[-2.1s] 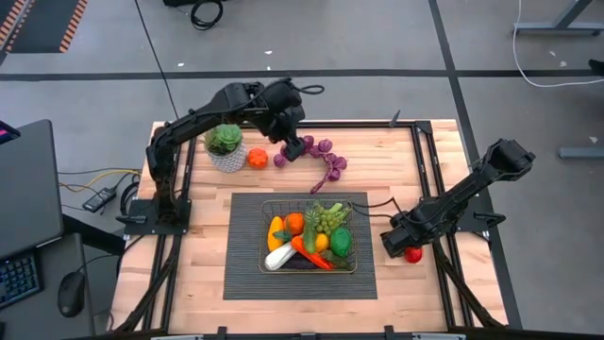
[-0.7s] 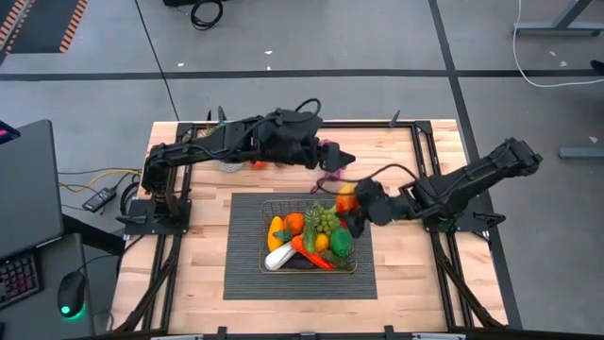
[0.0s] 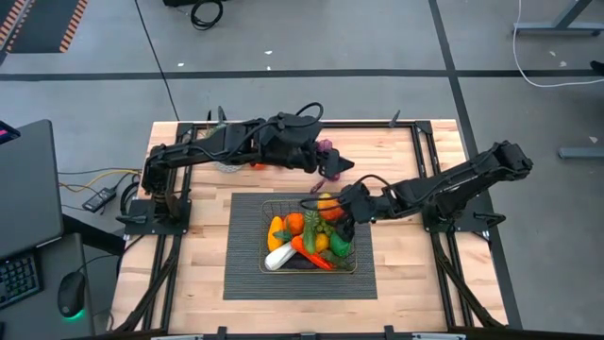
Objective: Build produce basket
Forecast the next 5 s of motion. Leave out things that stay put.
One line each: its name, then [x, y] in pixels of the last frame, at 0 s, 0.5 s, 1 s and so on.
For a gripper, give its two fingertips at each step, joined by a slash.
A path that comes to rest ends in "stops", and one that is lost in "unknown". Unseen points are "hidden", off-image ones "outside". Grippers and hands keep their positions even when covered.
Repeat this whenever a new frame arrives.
robot's left gripper: [337, 159]/[353, 164] [333, 164]/[349, 170] [331, 165]/[348, 172] [331, 165]/[348, 173] [331, 168]/[348, 176] [329, 169]/[346, 177] [324, 172]/[342, 180] [324, 172]/[342, 180] [324, 173]/[342, 182] [323, 175]/[340, 185] [321, 178]/[338, 188]
robot's right gripper: [326, 222]/[335, 205] [331, 224]/[340, 204] [341, 222]/[348, 200] [342, 207]/[353, 186] [341, 215]/[350, 193] [341, 218]/[351, 198] [351, 233]/[360, 213] [349, 239]/[362, 225] [341, 241]/[353, 232] [342, 236]/[354, 230] [343, 235]/[354, 231]

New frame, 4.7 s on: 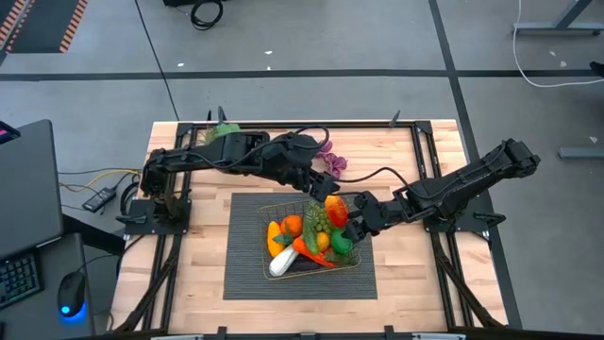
robot's left gripper: [322, 177]/[339, 187] [321, 178]/[338, 188] [299, 173]/[319, 181] [297, 176]/[317, 184] [286, 170]/[307, 180] [282, 166]/[303, 175] [279, 167]/[300, 177] [267, 148]/[287, 161] [258, 151]/[272, 165] [256, 140]/[267, 156] [252, 143]/[260, 159]
robot's right gripper: [342, 236]/[354, 231] [346, 232]/[355, 229] [350, 229]/[358, 225] [348, 231]/[354, 228] [350, 233]/[353, 231] [352, 238]/[354, 237] [346, 238]/[350, 236] [345, 251]/[353, 246] [346, 247]/[353, 243] [358, 224]/[364, 221] [359, 220]/[367, 218]

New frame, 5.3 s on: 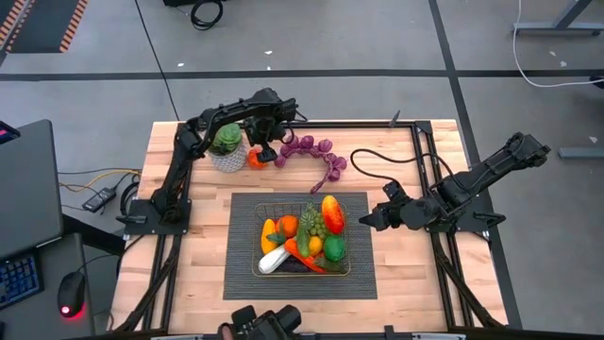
robot's left gripper: [251, 147]/[258, 162] [251, 155]/[259, 168] [254, 158]/[263, 172] [259, 161]/[266, 173] [258, 159]/[266, 169] [259, 153]/[263, 166] [274, 157]/[279, 171] [273, 158]/[278, 172] [267, 152]/[270, 173] [249, 150]/[256, 170] [266, 148]/[267, 168]
robot's right gripper: [360, 220]/[367, 219] [361, 220]/[369, 219] [362, 222]/[370, 220] [365, 221]/[373, 219] [369, 220]/[378, 217] [372, 219]/[379, 215] stops

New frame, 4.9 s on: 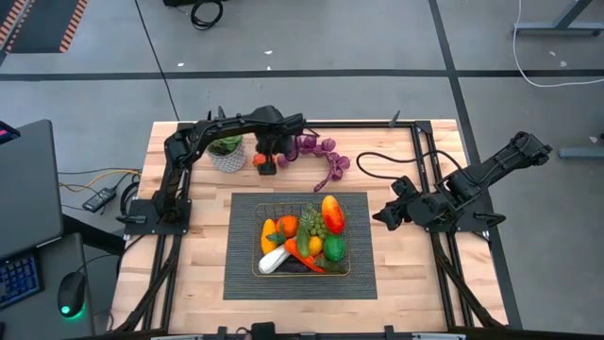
small orange pumpkin: [263, 161] [263, 162] [266, 163] [267, 161] [264, 158] [276, 172] [290, 209] [293, 229] [299, 227] [304, 225] [312, 234]
robot's left gripper: [262, 149]/[264, 170] [267, 148]/[269, 167] [260, 159]/[262, 177] [263, 158]/[268, 176] [257, 154]/[264, 168] [268, 166]/[280, 180] [280, 208]/[294, 223] [281, 231]/[296, 247] [292, 219]/[303, 240] [296, 215]/[306, 237] [285, 209]/[295, 234]

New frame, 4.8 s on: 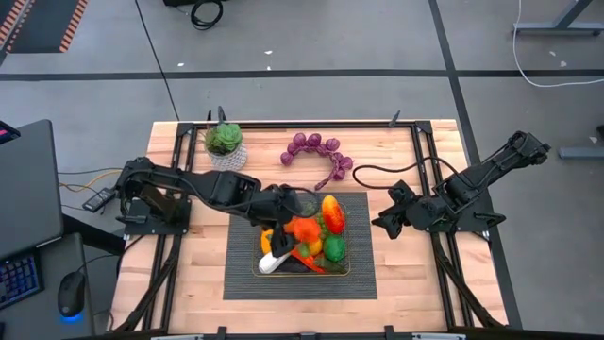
small orange pumpkin: [307, 230] [321, 240] stops
string of purple onions: [320, 156] [320, 156] [320, 156] [320, 156] [320, 156] [320, 161] [317, 144] [312, 173] [307, 198] [305, 209] [304, 221]
robot's left gripper: [292, 215]/[300, 240] [286, 202]/[298, 225] [271, 179]/[287, 196] [253, 156]/[271, 171] [240, 152]/[259, 164] [239, 151]/[259, 164] [234, 153]/[254, 166] [233, 147]/[254, 159] [232, 124]/[251, 132] [240, 137]/[257, 148] [233, 151]/[248, 166]
robot's right gripper: [372, 222]/[379, 216] [368, 210]/[375, 204] [352, 173]/[364, 168] [332, 157]/[345, 150] [331, 166]/[342, 159] [332, 167]/[342, 161] [328, 151]/[332, 148] [324, 171]/[326, 168] [323, 208]/[325, 204] [323, 218]/[326, 213] [324, 222]/[328, 215]

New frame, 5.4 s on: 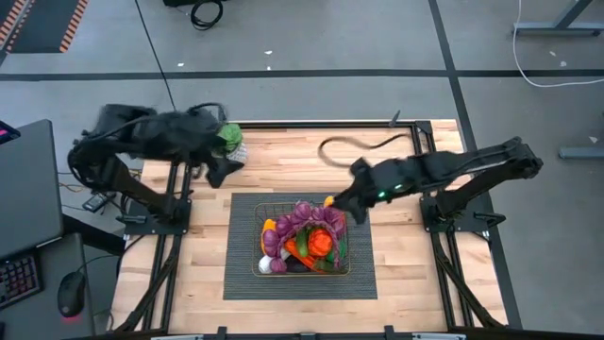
robot's left gripper: [229, 145]/[244, 166] [205, 155]/[212, 175] [205, 162]/[193, 177] [223, 174]/[219, 190] [235, 179]/[233, 190] [237, 182]/[240, 198] [237, 180]/[240, 199] [240, 190]/[238, 212] [241, 200]/[236, 222] stops
robot's right gripper: [330, 208]/[333, 201] [361, 164]/[363, 159] [378, 165]/[378, 165] [393, 165]/[393, 165] [384, 177]/[384, 177] [381, 180]/[381, 179] [381, 179]/[381, 178] [372, 213]/[372, 211] stops

